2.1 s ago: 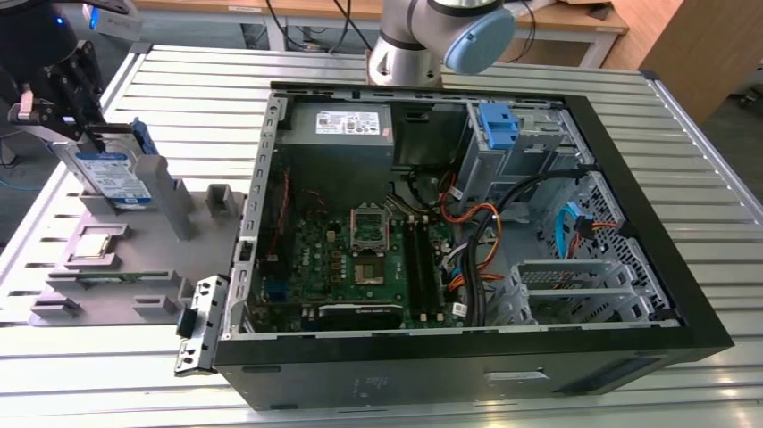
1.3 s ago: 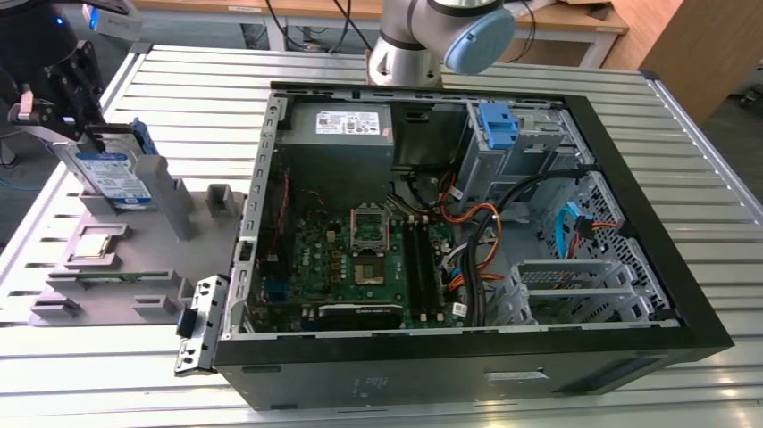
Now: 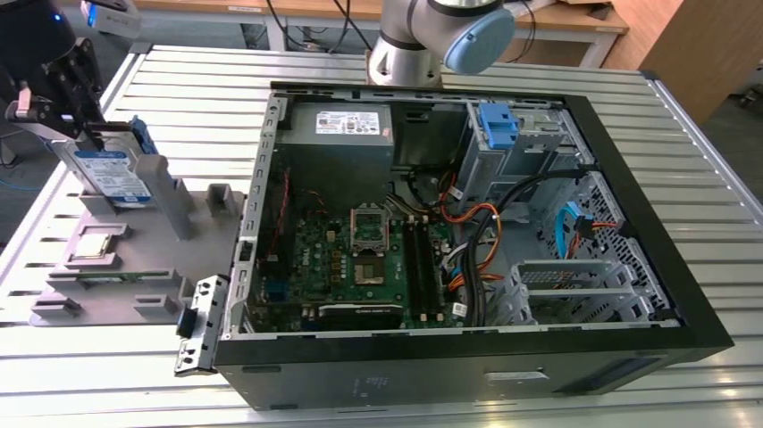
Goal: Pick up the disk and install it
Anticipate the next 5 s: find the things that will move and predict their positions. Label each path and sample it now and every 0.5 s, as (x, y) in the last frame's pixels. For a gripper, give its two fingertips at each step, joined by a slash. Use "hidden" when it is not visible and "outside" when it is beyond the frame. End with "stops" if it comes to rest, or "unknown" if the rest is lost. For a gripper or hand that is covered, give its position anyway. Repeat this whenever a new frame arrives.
hard disk in blue caddy: (117, 169) (117, 169) (117, 168) (116, 166) (115, 165) (115, 164) (114, 164) (113, 162) (110, 158) (107, 155) (105, 152)
gripper: (102, 147)/(95, 163) (102, 147)/(95, 163) (102, 147)/(94, 162) (100, 144)/(93, 160) (100, 144)/(93, 160) (99, 143)/(92, 159) (99, 143)/(92, 158) (97, 140)/(90, 156) (94, 136)/(87, 151) (91, 131)/(83, 147) (88, 126)/(79, 142)

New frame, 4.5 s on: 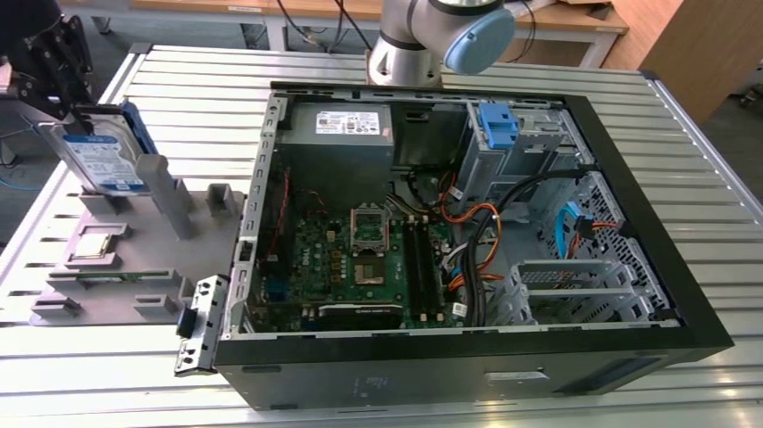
hard disk in blue caddy: (107, 155) (105, 152) (104, 149) (102, 146) (100, 143) (97, 138) (93, 132) (89, 126) (85, 120) (80, 113) (75, 103)
gripper: (91, 131)/(83, 147) (88, 126)/(79, 142) (84, 120)/(75, 136) (82, 118)/(74, 134) (82, 118)/(74, 134) (82, 118)/(73, 133) (79, 114)/(70, 129) (74, 106)/(65, 122) (67, 96)/(58, 112) (59, 84)/(49, 100) (50, 72)/(40, 87)

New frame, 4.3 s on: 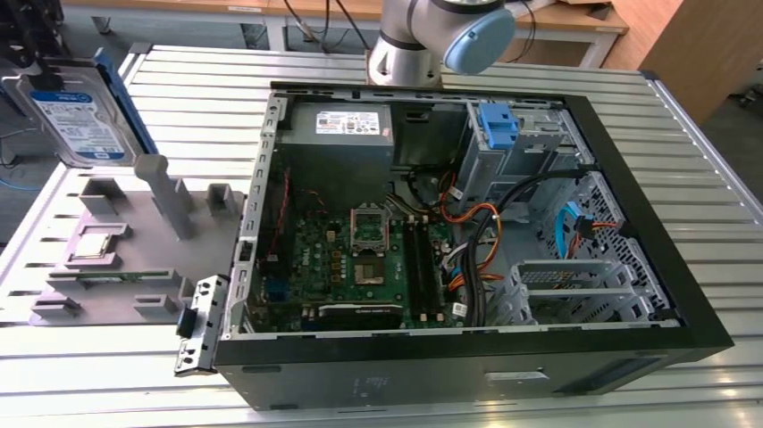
hard disk in blue caddy: (82, 117) (77, 107) (72, 97) (67, 87) (62, 78) (56, 67) (50, 57) (45, 48) (43, 44) (40, 41) (38, 37)
gripper: (62, 89)/(53, 105) (54, 77)/(44, 93) (45, 64)/(34, 80) (37, 51)/(25, 67) (32, 44)/(20, 60) (24, 33)/(11, 49) (16, 21)/(2, 37) (7, 9)/outside (4, 4)/outside stops

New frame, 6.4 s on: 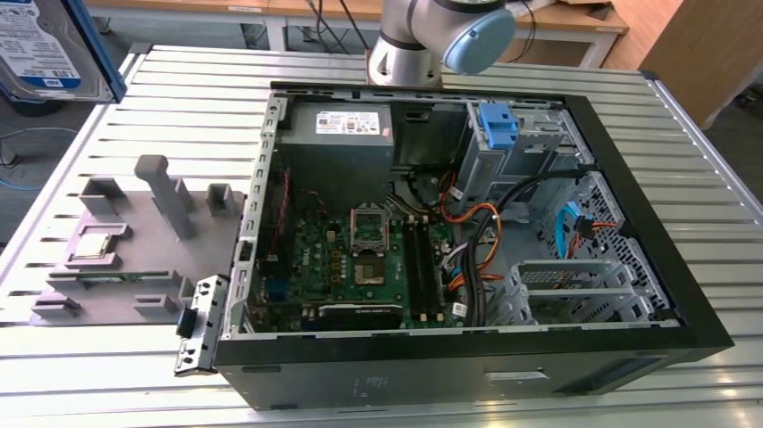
hard disk in blue caddy: (33, 30) (43, 30) (53, 30) (66, 31) (80, 31) (95, 32) (110, 32) (125, 33) (141, 34) (157, 34) (173, 34)
gripper: outside outside outside/(3, 5) outside/(19, 5) outside/(35, 5) outside/(52, 6) outside/(70, 6) outside/(87, 6) outside/(104, 6) outside/(123, 7) outside/(143, 7)

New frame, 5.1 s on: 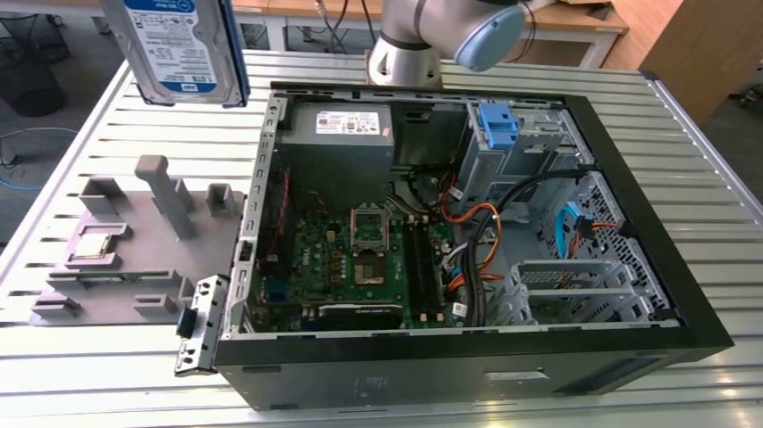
hard disk in blue caddy: (176, 34) (195, 35) (213, 36) (231, 37) (249, 38) (272, 39) (293, 40) (311, 41) (328, 42) (345, 43) (359, 44)
gripper: outside/(147, 7) outside/(167, 7) outside/(188, 7) outside/(210, 7) outside/(231, 8) outside/(252, 8) outside/(279, 8) outside/(299, 8) outside/(318, 8) outside/(336, 9) outside/(354, 9)

